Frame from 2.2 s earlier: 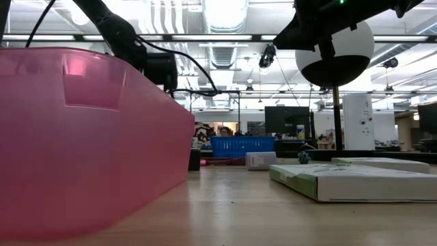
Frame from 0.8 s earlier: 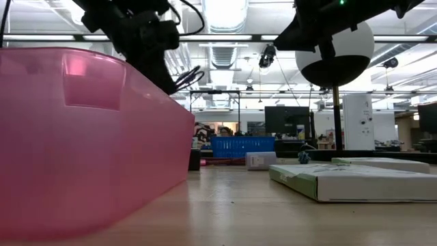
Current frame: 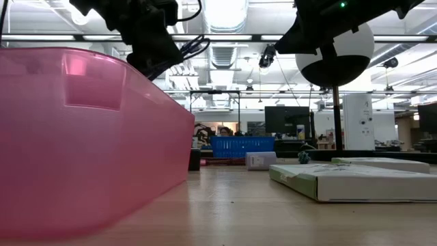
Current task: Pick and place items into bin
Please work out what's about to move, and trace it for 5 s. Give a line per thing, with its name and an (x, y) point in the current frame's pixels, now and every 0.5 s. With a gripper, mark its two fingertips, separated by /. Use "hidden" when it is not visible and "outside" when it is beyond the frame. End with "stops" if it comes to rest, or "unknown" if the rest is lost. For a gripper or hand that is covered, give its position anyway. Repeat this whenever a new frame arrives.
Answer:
black coiled cable: (168, 62) (150, 36) (127, 39) (102, 59) hidden hidden hidden hidden hidden hidden hidden
robot's left gripper: (183, 54)/(183, 53) (169, 30)/(169, 28) (146, 34)/(146, 32) (84, 84)/(83, 82) (27, 139)/(25, 139) (15, 170)/(12, 169) (19, 168)/(3, 165) (25, 131)/outside (112, 76)/(84, 43) (161, 80)/(147, 60) (190, 93)/(185, 83)
robot's right gripper: (274, 50)/(276, 52) (274, 50)/(276, 52) (274, 50)/(276, 52) (276, 53)/(277, 55) (276, 55)/(278, 57) (276, 55)/(278, 57) (276, 55)/(278, 57) (277, 55)/(278, 57) (278, 58)/(280, 60) stops

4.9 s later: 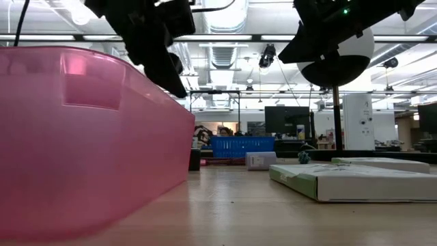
red coiled cable: (231, 161) (231, 161) (231, 161) (231, 161) (231, 161) (231, 159) (233, 156) (229, 136) (214, 97) (191, 79) (161, 74)
robot's left gripper: (188, 91)/(183, 80) (202, 99)/(201, 94) (224, 123)/(225, 120) (222, 150)/(224, 150) (219, 159)/(221, 160) (221, 160)/(221, 160) (223, 158)/(223, 158) (220, 134)/(220, 134) (199, 94)/(198, 94) (179, 74)/(179, 73) (147, 73)/(146, 72)

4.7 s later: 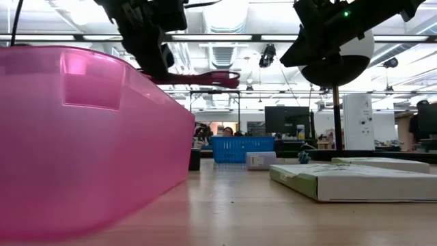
red coiled cable: (183, 78) (150, 72) (114, 66) (72, 58) hidden hidden hidden hidden hidden hidden hidden
robot's left gripper: (169, 75)/(169, 75) (138, 68)/(137, 67) (94, 53)/(92, 51) (35, 52)/(33, 50) outside outside outside outside outside (16, 90)/outside (124, 62)/(120, 41)
robot's right gripper: (280, 63)/(282, 65) (280, 63)/(282, 65) (280, 63)/(282, 65) (281, 64)/(283, 66) (282, 68)/(284, 70) (285, 75)/(287, 76) stops

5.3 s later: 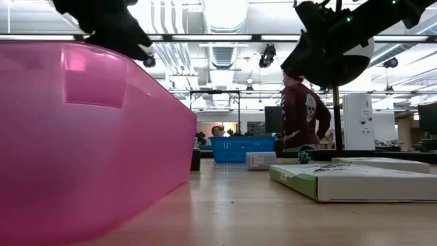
teal braided cable: (304, 158) (304, 158) (304, 158) (304, 158) (304, 158) (304, 158) (304, 158) (304, 158) (300, 148) (290, 124) (281, 99)
robot's left gripper: (151, 51)/(153, 38) (155, 35)/(158, 24) (141, 47)/(143, 39) (140, 56)/(143, 50) (142, 56)/(145, 51) (144, 58)/(147, 54) stops
robot's right gripper: (281, 69)/(285, 74) (279, 66)/(287, 76) (279, 70)/(288, 82) (288, 88)/(303, 101) (295, 125)/(312, 133) (297, 146)/(315, 153) (297, 155)/(316, 161) (292, 158)/(308, 163) (300, 162)/(301, 162) (297, 154)/(297, 154) (288, 119)/(289, 120)

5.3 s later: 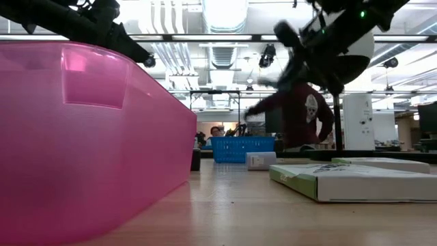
teal braided cable: (275, 85) (253, 53) (232, 30) (216, 16) (211, 13) (211, 14) (210, 14) (203, 13) (134, 11) (75, 9) (60, 9)
robot's left gripper: (146, 56)/(149, 51) (156, 33)/(157, 24) (176, 17)/(175, 4) (188, 17)/(187, 1) (202, 10)/outside (213, 6)/outside outside outside outside outside (103, 6)/(103, 4)
robot's right gripper: (277, 86)/(277, 87) (254, 57)/(255, 57) (230, 35)/(230, 35) (218, 10)/(218, 11) (215, 19)/(215, 20) (215, 24)/(215, 25) (215, 22)/(216, 24) (232, 42)/(233, 56) (260, 66)/(260, 80) (275, 81)/(275, 94) (276, 82)/(276, 94)

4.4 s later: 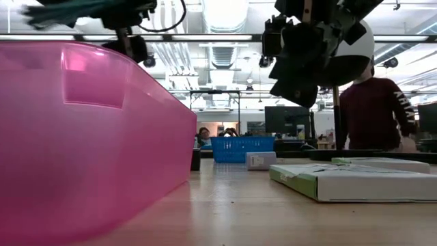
teal braided cable: (79, 10) (61, 5) (55, 25) hidden hidden hidden hidden hidden hidden hidden hidden
robot's left gripper: outside (109, 2)/(109, 0) (104, 18)/outside (43, 20)/outside (76, 30)/outside (200, 21)/outside outside outside outside (147, 0)/outside (147, 0)/(147, 0)
robot's right gripper: (273, 80)/(273, 93) (276, 82)/(276, 94) (277, 83)/(277, 94) (280, 85)/(280, 96) (281, 87)/(280, 96) (280, 87)/(280, 96) (267, 83)/(268, 88) (229, 37)/(230, 44) (244, 98)/(245, 104) (255, 143)/(251, 145) (266, 168)/(259, 166)

